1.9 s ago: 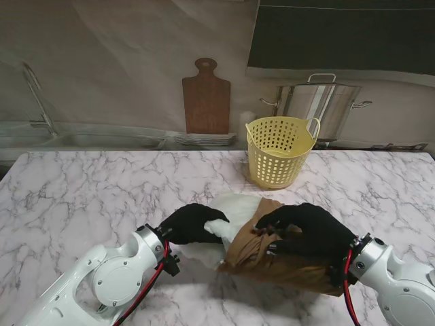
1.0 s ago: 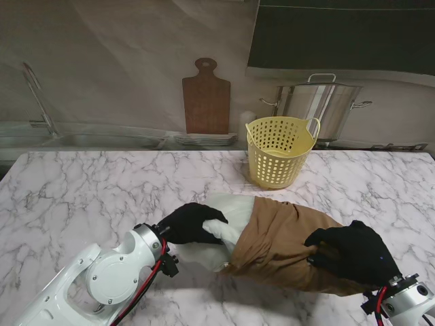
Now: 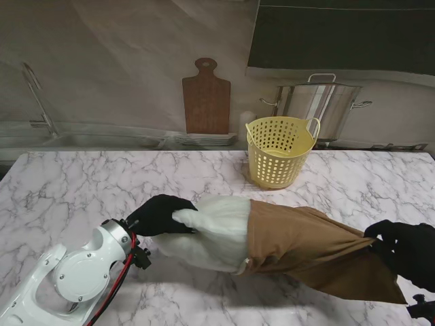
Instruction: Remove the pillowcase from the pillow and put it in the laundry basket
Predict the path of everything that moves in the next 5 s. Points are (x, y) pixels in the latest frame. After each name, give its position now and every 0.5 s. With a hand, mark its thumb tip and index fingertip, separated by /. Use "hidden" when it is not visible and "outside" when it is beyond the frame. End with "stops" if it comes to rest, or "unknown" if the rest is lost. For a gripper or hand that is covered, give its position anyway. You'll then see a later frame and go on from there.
white pillow: (221, 235) (203, 231) (191, 228) (187, 227) (189, 226) (188, 222) (181, 225) (167, 252) (174, 253) stops
brown pillowcase: (319, 250) (326, 251) (319, 250) (306, 250) (295, 253) (295, 257) (298, 260) (298, 256) (300, 247) (298, 242) (297, 243)
left robot hand: (194, 231)/(198, 211) (166, 218)/(166, 198) (140, 207)/(143, 188) (128, 201)/(133, 183) (130, 201)/(136, 183) (128, 194)/(130, 170) (120, 178)/(113, 145) (117, 163)/(102, 135) (153, 172)/(142, 148) (167, 177)/(159, 156) (169, 180)/(161, 159)
right robot hand: (371, 247)/(365, 236) (386, 239)/(378, 229) (367, 232)/(359, 221) (324, 235)/(316, 212) (283, 254)/(276, 213) (282, 264)/(274, 229) (289, 257)/(280, 240) (291, 251)/(283, 234) (297, 237)/(289, 220) (287, 245)/(282, 211) (281, 248)/(272, 217)

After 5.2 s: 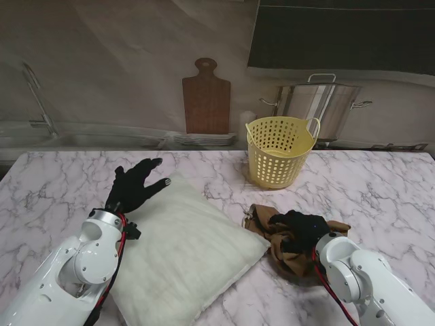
brown pillowcase: (297, 243) (304, 241) (306, 213) (305, 164) (300, 137) (299, 112) (293, 116) (284, 128) (278, 138) (279, 141) (280, 143)
left robot hand: (170, 181)/(162, 160) (171, 182)/(163, 161) (171, 182)/(163, 162) (170, 181)/(162, 162) (168, 180)/(160, 162) (164, 181)/(156, 163) stops
right robot hand: (281, 247)/(270, 221) (294, 234)/(285, 217) (297, 200)/(288, 188) (294, 150)/(284, 139) (288, 117)/(279, 107) (284, 95)/(276, 84) (276, 101)/(268, 90) (268, 113)/(259, 102) (261, 124)/(252, 113) (262, 132)/(254, 116) (263, 141)/(256, 119)

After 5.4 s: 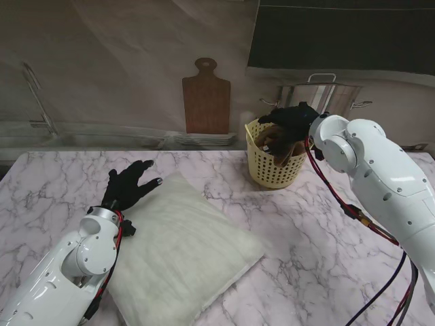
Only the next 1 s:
left robot hand: (162, 180)/(153, 162) (166, 175)/(160, 158) (170, 170)/(166, 154)
right robot hand: (264, 148)/(258, 121) (262, 158)/(259, 130) (259, 168)/(260, 139)

